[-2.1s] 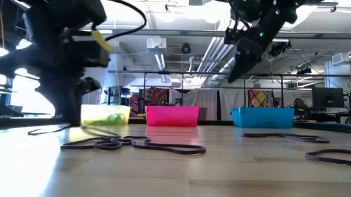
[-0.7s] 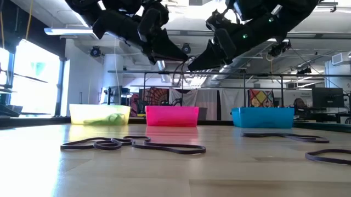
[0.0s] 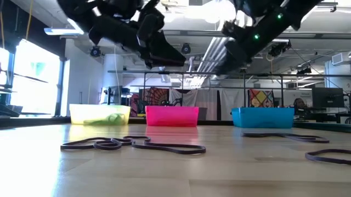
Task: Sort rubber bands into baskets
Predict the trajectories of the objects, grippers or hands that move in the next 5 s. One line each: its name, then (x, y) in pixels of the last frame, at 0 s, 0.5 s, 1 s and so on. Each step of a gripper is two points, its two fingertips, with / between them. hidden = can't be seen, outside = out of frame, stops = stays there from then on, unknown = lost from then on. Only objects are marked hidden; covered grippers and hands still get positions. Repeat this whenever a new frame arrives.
purple rubber band: (215, 81) (242, 95) (263, 107) hidden hidden hidden hidden hidden hidden hidden hidden
purple rubber band: (271, 135) (271, 135) (271, 135) (271, 135) (271, 135) (271, 134) (269, 130) (267, 125) (263, 119) (258, 111) (253, 103)
robot's left gripper: (184, 64)/(185, 60) (177, 68)/(178, 64) stops
robot's right gripper: (215, 75)/(215, 75) (252, 89)/(252, 89) (264, 108)/(264, 108) (255, 94)/(259, 93) (265, 95)/(264, 98) (272, 114)/(273, 116) (271, 132)/(273, 133) (270, 129)/(270, 129) (244, 87)/(244, 87) (250, 73)/(250, 73) (253, 90)/(253, 90)

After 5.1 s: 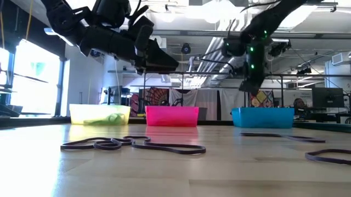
purple rubber band: (283, 137) (283, 137) (283, 137) (283, 137) (283, 137) (281, 136) (277, 130) (267, 113) (258, 99) (256, 102) (256, 108)
robot's left gripper: (176, 68)/(178, 65) (175, 69)/(178, 65) (175, 69)/(178, 66) (175, 69)/(178, 67) (175, 69)/(177, 67) (174, 72)/(176, 70) (174, 72)/(176, 70) (174, 72)/(176, 71) (173, 75)/(175, 73) (169, 82)/(172, 81) (159, 97)/(157, 93)
robot's right gripper: (254, 95)/(254, 95) (258, 103)/(259, 100) (242, 91)/(243, 91) (260, 99)/(260, 101) (263, 133)/(258, 130) (260, 136)/(258, 135) (263, 134)/(263, 134) (252, 98)/(252, 98) (256, 82)/(256, 82) (252, 84)/(252, 84) (257, 104)/(258, 103)

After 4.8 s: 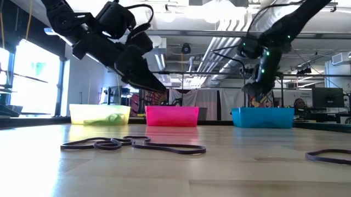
purple rubber band: (163, 146) (163, 146) (163, 146) (164, 146) (163, 130) (162, 115) (179, 99) (189, 88) (191, 93) (210, 95) (237, 95)
robot's left gripper: (165, 92)/(165, 90) (143, 107)/(137, 104) (134, 136)/(126, 134) (139, 140)/(134, 141) (140, 134)/(140, 134) (159, 98)/(159, 98) (182, 65)/(182, 65) (187, 59)/(187, 59) (192, 51)/(192, 51) (190, 54)/(193, 51) (194, 53)/(197, 50)
robot's right gripper: (257, 102)/(257, 102) (250, 101)/(255, 97) (236, 92)/(243, 87) (234, 91)/(241, 86) (234, 90)/(239, 87) (224, 97)/(224, 97) (202, 87)/(203, 89) (181, 63)/(184, 74) (181, 68)/(182, 69) (199, 68)/(199, 68) (236, 70)/(236, 70)

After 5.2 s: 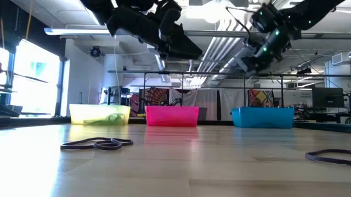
purple rubber band: (246, 96) (258, 106) (258, 109) hidden hidden hidden hidden hidden hidden hidden hidden
purple rubber band: (98, 144) (98, 144) (98, 144) (98, 144) (106, 137) (114, 131) (129, 121) (172, 98) (192, 88) (191, 87) (207, 89)
robot's left gripper: (198, 57)/(201, 53) (202, 53)/(205, 49) (194, 63)/(192, 58) (124, 102)/(110, 98) (110, 133)/(100, 132) (108, 138)/(107, 138) (145, 89)/(145, 89) (184, 62)/(184, 62) (198, 60)/(198, 60) (199, 58)/(199, 58) (194, 61)/(196, 59)
robot's right gripper: (246, 75)/(246, 75) (258, 95)/(259, 95) (254, 97)/(260, 96) (247, 96)/(254, 95) (242, 95)/(249, 94) (242, 94)/(247, 94) (229, 83)/(229, 83) (226, 74)/(227, 76) (197, 67)/(202, 73) (185, 66)/(186, 67) (205, 67)/(205, 67)

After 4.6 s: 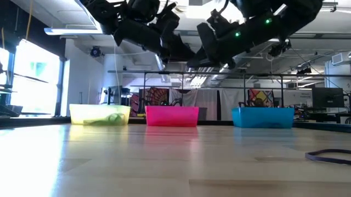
purple rubber band: (191, 86) (211, 90) (238, 92) (254, 100) (256, 104) (256, 108) hidden hidden hidden hidden hidden
purple rubber band: (336, 157) (336, 157) (336, 157) (336, 157) (336, 157) (336, 157) (336, 157) (336, 157) (336, 157) (330, 149) (297, 117)
robot's left gripper: (198, 59)/(198, 59) (194, 61)/(196, 58) (194, 56)/(196, 52) (186, 64)/(188, 59) (185, 65)/(187, 60) (185, 65)/(187, 61) (182, 67)/(184, 63) (182, 66)/(184, 63) (182, 67)/(183, 63) (181, 69)/(183, 65) (172, 68)/(173, 64)
robot's right gripper: (187, 65)/(187, 65) (211, 66)/(211, 66) (243, 75)/(243, 75) (260, 85)/(260, 85) (253, 92)/(253, 92) (242, 90)/(247, 90) (253, 82)/(250, 85) (324, 95)/(312, 106) outside/(334, 145) (346, 157)/(345, 156) (279, 99)/(279, 99)

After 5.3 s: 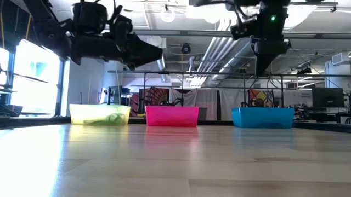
purple rubber band: (263, 89) (256, 100) (260, 107) (260, 109) (259, 108) (258, 107) (256, 106) (255, 107) (257, 108) (258, 108) hidden
robot's left gripper: (163, 57)/(164, 52) (150, 51)/(151, 46) (150, 53)/(150, 48) (150, 52)/(150, 48) (150, 53)/(150, 49) (150, 53)/(150, 49) stops
robot's right gripper: (259, 77)/(259, 77) (254, 93)/(254, 93) (260, 104)/(260, 104) (260, 109)/(261, 108) (237, 95)/(237, 94) (251, 104)/(251, 104) (250, 101)/(253, 100) (255, 102)/(256, 102) (257, 103)/(266, 105) (263, 105)/(268, 102) (247, 87)/(255, 91)

